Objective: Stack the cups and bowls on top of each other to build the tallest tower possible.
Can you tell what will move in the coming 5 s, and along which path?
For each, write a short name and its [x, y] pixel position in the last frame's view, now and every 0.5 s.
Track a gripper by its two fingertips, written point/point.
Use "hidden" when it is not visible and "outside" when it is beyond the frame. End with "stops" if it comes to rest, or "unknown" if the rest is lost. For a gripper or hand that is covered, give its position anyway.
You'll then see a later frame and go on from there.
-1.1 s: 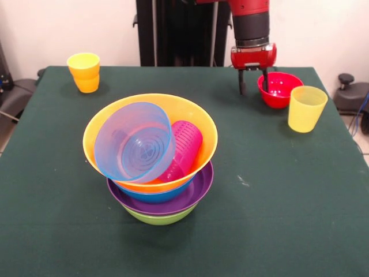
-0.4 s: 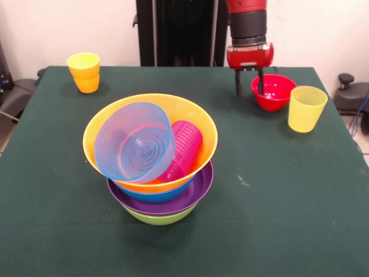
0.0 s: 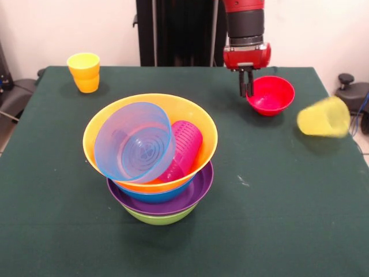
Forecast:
red bowl: [270, 95] [270, 97] [265, 99] [250, 94] [240, 85] [241, 80] [257, 79] [268, 76] [273, 74] [271, 71] [242, 60]
translucent yellow cup: [326, 118] [336, 149] [323, 160] [324, 159] [333, 152] [341, 144] [339, 147] [333, 153] [331, 154] [333, 152] [336, 150]
gripper: [249, 96]/[249, 96] [248, 97]/[248, 97] [243, 96]/[243, 96] [230, 91]/[230, 91] [210, 75]/[210, 75] [216, 74]/[216, 74] [231, 73]/[231, 73] [243, 69]/[243, 69] [248, 67]/[248, 67] [249, 65]/[249, 65] [192, 46]/[192, 46]

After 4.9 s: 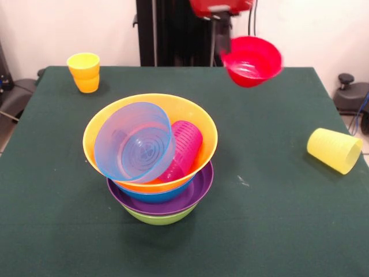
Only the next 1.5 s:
red bowl: [251, 61] [159, 45] [150, 33] [159, 33]
gripper: [211, 50]/[211, 50] [132, 38]/[132, 38] [116, 24]/[116, 24] [128, 30]/[128, 30]

